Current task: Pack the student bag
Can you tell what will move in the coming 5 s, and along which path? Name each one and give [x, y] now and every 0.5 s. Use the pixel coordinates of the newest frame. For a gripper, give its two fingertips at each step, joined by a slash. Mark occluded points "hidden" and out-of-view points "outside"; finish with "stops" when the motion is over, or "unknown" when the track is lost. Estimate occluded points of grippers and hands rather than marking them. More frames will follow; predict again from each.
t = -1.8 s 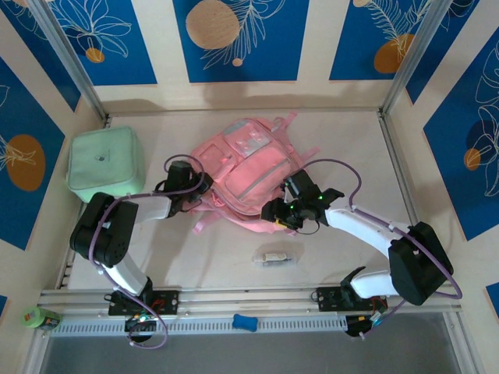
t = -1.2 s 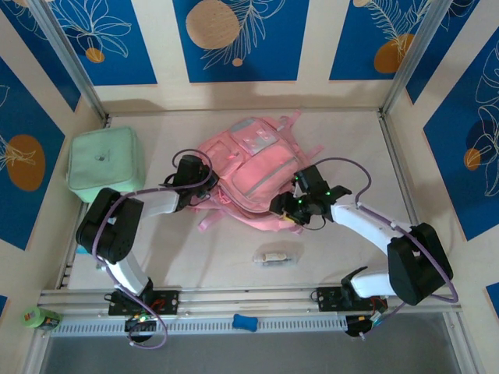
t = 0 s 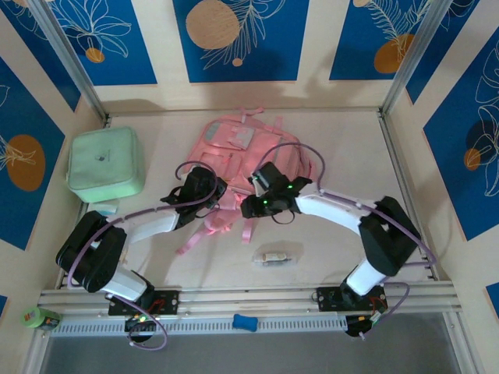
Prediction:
robot's left gripper: [224, 184]/[224, 184] [224, 183]/[224, 183] [224, 183]/[224, 182] [223, 182]/[223, 182] [217, 181]/[218, 181] [212, 179]/[212, 179] [202, 157]/[203, 156] [209, 197]/[216, 188] [219, 196]/[225, 187] [227, 196]/[232, 189] [233, 196]/[236, 192]
robot's right gripper: [247, 211]/[258, 209] [236, 201]/[245, 199] [235, 197]/[243, 195] [238, 195]/[238, 194] [253, 202]/[253, 202] [278, 201]/[278, 201] [258, 203]/[258, 203] stops

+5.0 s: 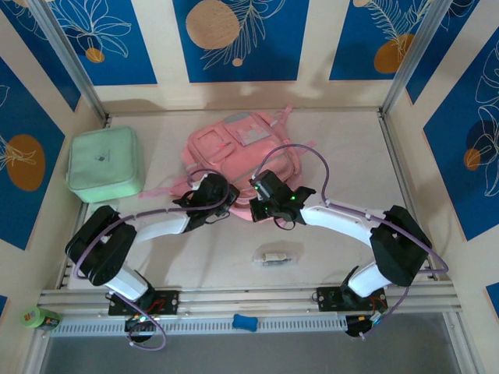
pink backpack: [242, 161] [242, 161] [238, 163] [234, 165] [232, 166] [232, 166] [232, 166] [232, 166] [228, 170] [227, 173] [225, 175]
robot's left gripper: [233, 196]/[236, 192] [228, 189]/[228, 189] [203, 182]/[203, 182] [190, 169]/[193, 166] [194, 191]/[202, 180] [218, 197]/[224, 187] [224, 195]/[227, 188] [225, 190]/[225, 190] [212, 188]/[212, 188] [193, 188]/[193, 187] [189, 188]/[190, 188]
robot's right gripper: [256, 207]/[257, 206] [261, 205]/[261, 204] [266, 200]/[266, 200] [253, 197]/[253, 197] [248, 200]/[249, 200] [248, 201]/[249, 201] [247, 200]/[248, 200] [247, 201]/[248, 200] [243, 205]/[244, 205] [250, 207]/[251, 206] [267, 189]/[267, 188]

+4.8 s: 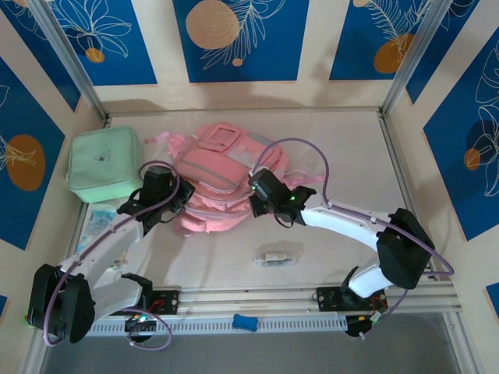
robot's right gripper: [261, 196]/[261, 196] [282, 183]/[282, 183] [251, 192]/[260, 188] [250, 194]/[260, 187] [267, 175]/[277, 172] [254, 186]/[263, 180] [247, 190]/[254, 181] [248, 187]/[254, 179] [247, 190]/[252, 182] [248, 187]/[249, 186] [260, 178]/[260, 178]

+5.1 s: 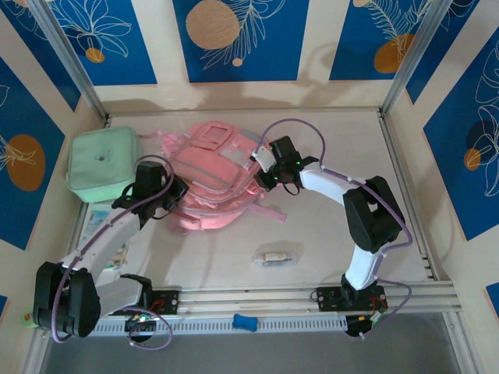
pink backpack: [220, 173] [220, 173] [220, 173] [227, 173] [234, 172] [239, 171] stops
robot's left gripper: [185, 187]/[185, 187] [185, 189]/[185, 189] [187, 191]/[187, 190] [191, 193]/[191, 193] [207, 176]/[208, 174] [189, 181]/[202, 172] [210, 202]/[237, 195] [217, 199]/[244, 190] [216, 197]/[243, 187] [200, 205]/[227, 194] [220, 198]/[242, 191]
robot's right gripper: [259, 178]/[261, 176] [239, 164]/[250, 164] [231, 173]/[237, 174] [238, 175]/[238, 175] [257, 178]/[257, 178] [257, 176]/[257, 176] [255, 177]/[255, 177] stops

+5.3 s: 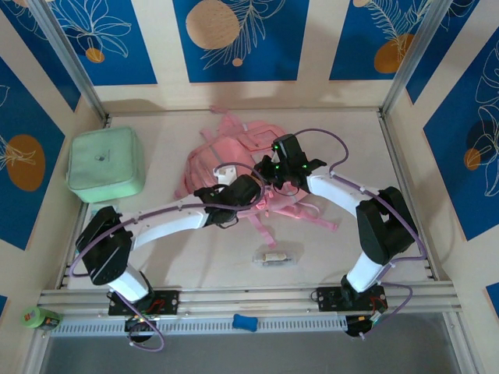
pink backpack: [242, 170] [242, 170] [244, 170] [241, 173] [232, 179] [232, 179] [236, 178] [245, 175] stops
robot's left gripper: [228, 195]/[241, 193] [232, 194]/[237, 193] [228, 191]/[229, 191] [228, 191]/[229, 191] [248, 197]/[248, 197] [248, 196]/[248, 196] [227, 199]/[227, 199] [240, 205]/[240, 205] [240, 205]/[240, 205] [221, 189]/[221, 189] [216, 185]/[219, 186]
robot's right gripper: [253, 174]/[254, 174] [253, 174]/[254, 174] [257, 170]/[257, 171] [259, 162]/[259, 162] [264, 153]/[273, 158] [254, 180]/[256, 183] [269, 172]/[270, 173] [276, 165]/[282, 172] [266, 179]/[268, 181] [274, 173]/[274, 173] [270, 171]/[273, 174]

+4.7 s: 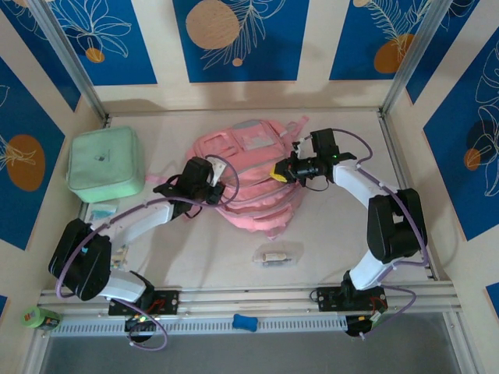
small item in clear plastic packaging: [275, 256] [275, 256] [275, 256] [275, 256] [260, 253] [251, 250] hidden hidden hidden hidden [277, 207]
robot's left gripper: [218, 185]/[218, 185] [208, 186]/[218, 189] [221, 227]/[234, 227] [223, 239]/[237, 239] [201, 235]/[216, 233] [195, 236]/[211, 233] [190, 236]/[209, 233] [189, 235]/[209, 232] [187, 235]/[208, 232] [178, 213]/[202, 212] [210, 181]/[231, 194]
robot's right gripper: [273, 174]/[273, 174] [274, 174]/[282, 180] [288, 223]/[305, 229] [284, 255]/[303, 261] [249, 261]/[269, 265] [248, 259]/[268, 253] [245, 264]/[263, 252] [246, 264]/[260, 254] [247, 263]/[257, 255] [249, 249]/[259, 242] [283, 215]/[293, 214]

